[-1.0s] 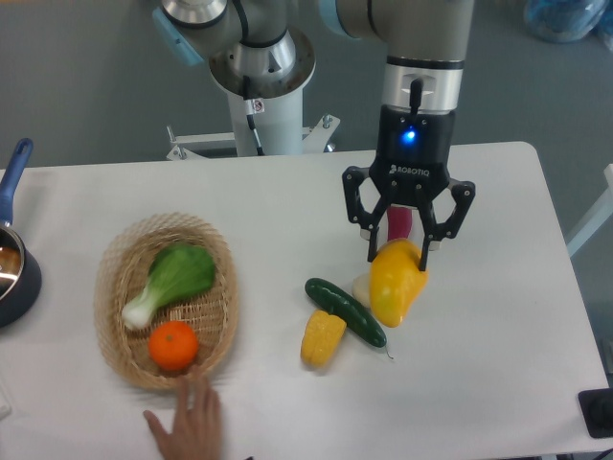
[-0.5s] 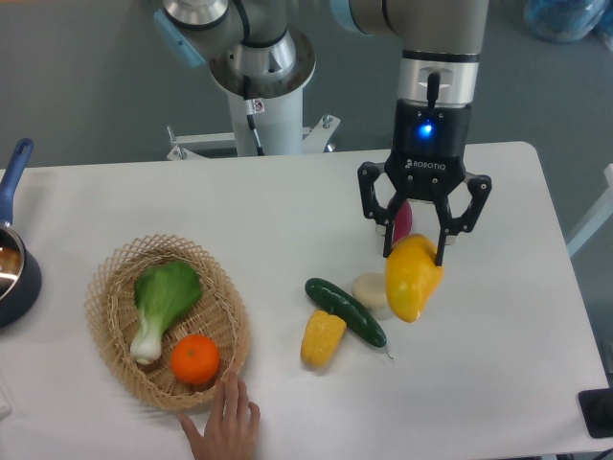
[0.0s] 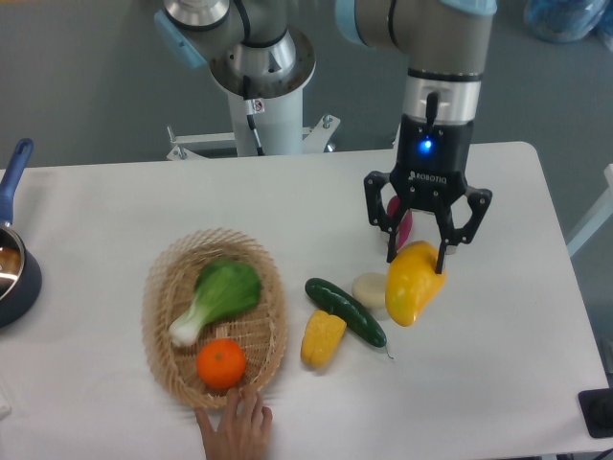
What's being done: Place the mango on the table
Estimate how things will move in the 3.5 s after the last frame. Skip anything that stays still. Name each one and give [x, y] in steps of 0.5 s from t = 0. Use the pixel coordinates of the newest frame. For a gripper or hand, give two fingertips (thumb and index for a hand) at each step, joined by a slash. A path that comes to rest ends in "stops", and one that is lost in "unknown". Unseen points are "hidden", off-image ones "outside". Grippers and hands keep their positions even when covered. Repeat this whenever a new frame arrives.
yellow mango: [414, 282] [424, 304] [433, 333] [443, 363] [440, 367] [446, 362] [447, 362] [444, 367]
wicker basket: [215, 318] [210, 300] stops
green bok choy: [219, 298] [221, 280] stops
orange fruit: [221, 363] [204, 344] stops
human hand: [198, 409]/[233, 390] [169, 427]/[188, 417] outside outside outside outside outside outside
gripper: [430, 269]/[397, 261] [441, 293]/[413, 283] [455, 332]/[428, 321] [458, 357]/[433, 345] [454, 362]/[430, 350] [464, 356]/[440, 343] [467, 357]/[439, 341] [485, 362]/[438, 331]

